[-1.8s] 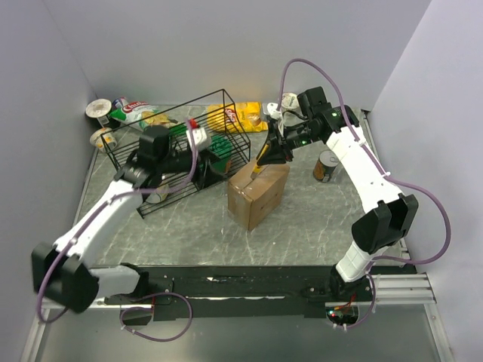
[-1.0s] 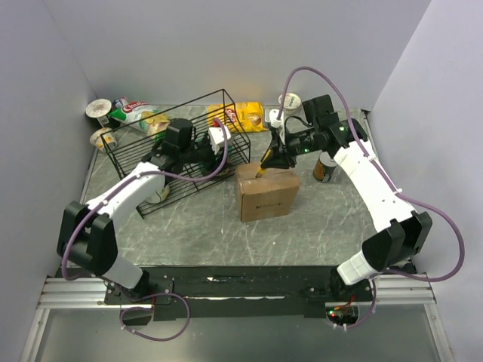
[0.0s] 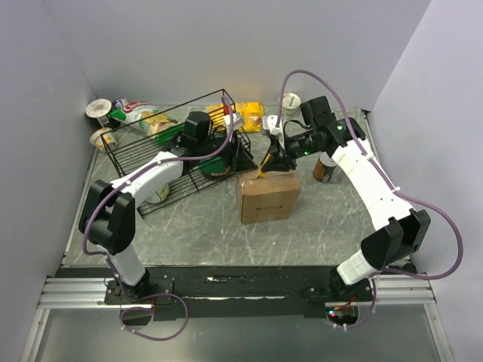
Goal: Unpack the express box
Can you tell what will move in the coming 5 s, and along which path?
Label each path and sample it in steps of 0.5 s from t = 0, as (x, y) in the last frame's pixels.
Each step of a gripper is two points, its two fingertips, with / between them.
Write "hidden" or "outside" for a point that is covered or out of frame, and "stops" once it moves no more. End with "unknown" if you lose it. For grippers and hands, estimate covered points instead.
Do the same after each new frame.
brown cardboard box: (269, 196) (273, 197) (277, 193) (277, 191) (256, 193) (257, 193) (260, 192) (262, 191) (262, 190) (264, 190) (271, 190)
yellow utility knife: (266, 164) (272, 160) (276, 159) (275, 159) (251, 158) (252, 159) (259, 158) (265, 158) (275, 159) (281, 161) (292, 163)
robot's left gripper: (253, 158)/(258, 167) (259, 159)/(261, 167) (259, 154)/(262, 165) (242, 151)/(248, 172) (239, 153)/(246, 173) (243, 163)/(247, 182) (248, 165)/(250, 182) (250, 164)/(251, 181) (252, 163)/(253, 178) (252, 163)/(253, 178) (256, 161)/(257, 174)
robot's right gripper: (262, 169)/(261, 166) (268, 166)/(267, 162) (272, 161)/(272, 158) (273, 166)/(273, 162) (246, 162)/(247, 159) (247, 165)/(248, 162) (254, 165)/(254, 161) (262, 163)/(262, 159) (271, 163)/(272, 160) (276, 165)/(277, 161) (288, 167)/(289, 164)

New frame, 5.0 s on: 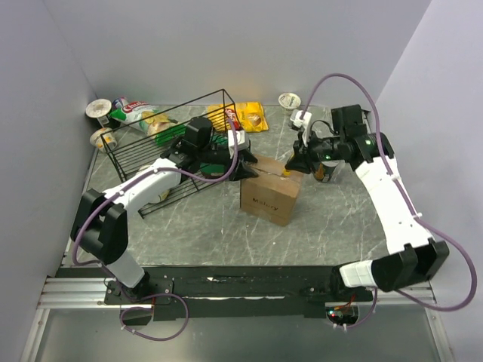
brown cardboard box: (271, 190) (278, 191) (281, 192) (283, 192) (285, 193) (285, 193) (285, 193) (285, 193) (285, 193) (289, 195) (291, 197)
yellow utility knife: (291, 163) (298, 167) (301, 166) (304, 166) (306, 165) (306, 166) (305, 167) (304, 167) (307, 167) (314, 171) (315, 173)
robot's left gripper: (255, 161)/(256, 175) (256, 158)/(258, 172) (273, 160)/(271, 173) (289, 166)/(287, 179) (289, 165)/(287, 178) (288, 166)/(287, 178) (288, 166)/(287, 178) (288, 166)/(287, 178) (288, 166)/(287, 177) (288, 165)/(287, 176) (300, 162)/(298, 176)
robot's right gripper: (287, 167)/(288, 164) (294, 167)/(296, 164) (296, 167)/(298, 165) (296, 166)/(298, 163) (302, 167)/(304, 164) (303, 168)/(306, 165) (299, 165)/(301, 161) (299, 166)/(301, 163) (302, 168)/(304, 165) (311, 171)/(313, 167) (311, 174)/(313, 170)

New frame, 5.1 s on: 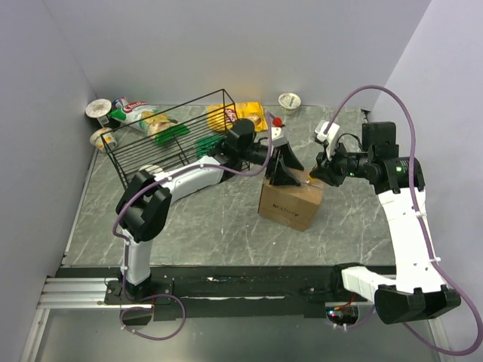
brown cardboard box: (291, 198) (291, 198) (293, 198) (297, 198) (296, 197) (292, 192) (285, 185) (281, 176) stops
yellow utility knife: (315, 173) (315, 173) (321, 171) (328, 173) (340, 176) (350, 179) (324, 172) (318, 142) (331, 132) (319, 130) (318, 132)
robot's left gripper: (303, 169)/(300, 183) (300, 173)/(298, 188) (300, 174)/(299, 188) (300, 173)/(299, 185) (299, 172)/(298, 184) (295, 166)/(295, 178) (278, 157)/(281, 172) (277, 150)/(280, 165) (288, 144)/(292, 159) (287, 149)/(291, 164) (288, 149)/(291, 165)
robot's right gripper: (311, 173)/(313, 170) (312, 174)/(314, 170) (317, 175)/(318, 171) (325, 174)/(327, 171) (337, 177)/(339, 174) (347, 183)/(349, 180) (317, 171)/(320, 169) (310, 143)/(313, 141) (329, 125)/(331, 124) (319, 126)/(321, 125) (317, 127)/(319, 127)

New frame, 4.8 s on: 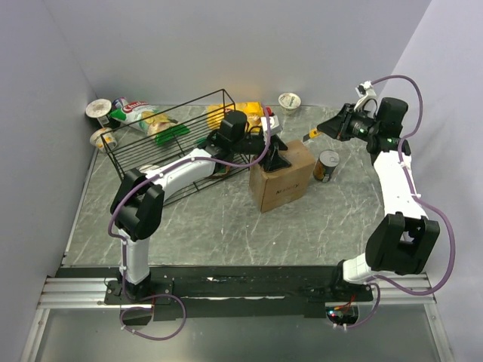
yellow utility knife: (318, 131) (318, 133) (323, 136) (329, 140) (328, 141) (309, 132) (312, 132) (321, 139) (326, 145) (329, 148) (329, 144)
robot's left gripper: (287, 149)/(291, 165) (288, 150)/(292, 165) (290, 149)/(295, 161) (290, 147)/(295, 155) (291, 147)/(295, 156) (285, 155)/(289, 167) (295, 151)/(302, 163) (299, 153)/(305, 162) (299, 152)/(303, 156) stops
robot's right gripper: (318, 126)/(320, 126) (318, 129)/(320, 129) (322, 133)/(324, 133) (327, 136)/(330, 137) (327, 137)/(330, 137) (307, 126)/(309, 126) (309, 128)/(311, 127) (321, 136)/(324, 136) (329, 144)/(331, 145) (330, 143)/(333, 144) (331, 134)/(333, 135)

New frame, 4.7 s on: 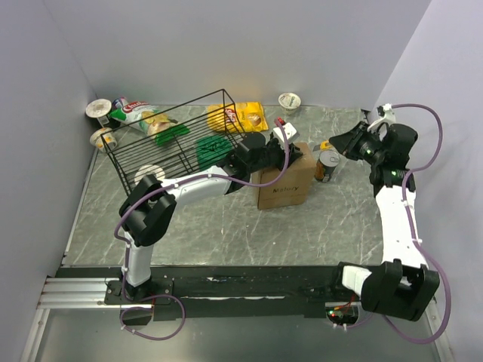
brown cardboard box: (285, 176) (284, 176) (284, 176) (284, 176) (285, 176) (286, 176) (278, 173) (273, 168) (273, 166) (277, 169) (265, 175)
yellow utility knife: (330, 144) (329, 144) (328, 144) (330, 148) (332, 155) (328, 169) (329, 178) (323, 173) (312, 167) (309, 148) (307, 141)
robot's left gripper: (298, 150)/(301, 154) (298, 150)/(301, 154) (298, 151)/(301, 154) (301, 153)/(301, 153) (302, 153)/(302, 153) (302, 151)/(302, 151) (293, 144)/(298, 150) (244, 119)/(257, 128) (245, 132)/(254, 139) (251, 157)/(257, 165) (240, 179)/(244, 189)
robot's right gripper: (332, 139)/(334, 139) (330, 134)/(332, 135) (329, 138)/(331, 139) (331, 144)/(334, 145) (333, 149)/(336, 150) (331, 158)/(333, 159) (327, 176)/(330, 176) (328, 164)/(331, 164) (311, 162)/(314, 163) (311, 142)/(313, 142) (291, 137)/(294, 137)

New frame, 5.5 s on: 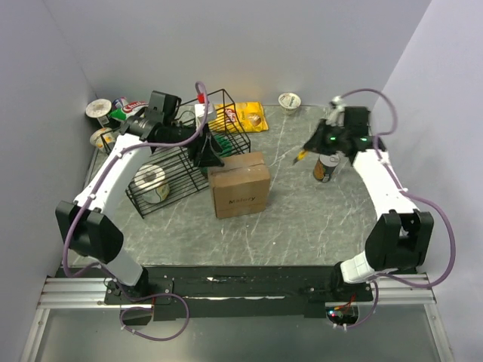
brown cardboard box: (239, 185) (247, 186) (258, 188) (258, 188) (259, 188) (259, 188) (259, 189) (261, 187) (263, 184) (264, 179) (263, 174)
yellow utility knife: (306, 151) (309, 150) (303, 156) (308, 156) (308, 160) (307, 158) (305, 158) (308, 159) (312, 161) (313, 166) (309, 173)
robot's left gripper: (222, 150)/(224, 164) (241, 160)/(244, 172) (260, 152)/(264, 165) (279, 161)/(282, 175) (281, 160)/(283, 174) (281, 161)/(283, 175) (281, 161)/(284, 174) (283, 160)/(286, 172) (284, 159)/(287, 168) (283, 154)/(287, 161) (281, 146)/(284, 152)
robot's right gripper: (304, 147)/(306, 147) (313, 135)/(315, 137) (306, 150)/(307, 152) (313, 151)/(313, 153) (313, 154)/(313, 156) (312, 153)/(312, 155) (307, 153)/(308, 154) (309, 156)/(310, 158) (316, 157)/(317, 159) (317, 161)/(318, 163) (316, 164)/(317, 165)

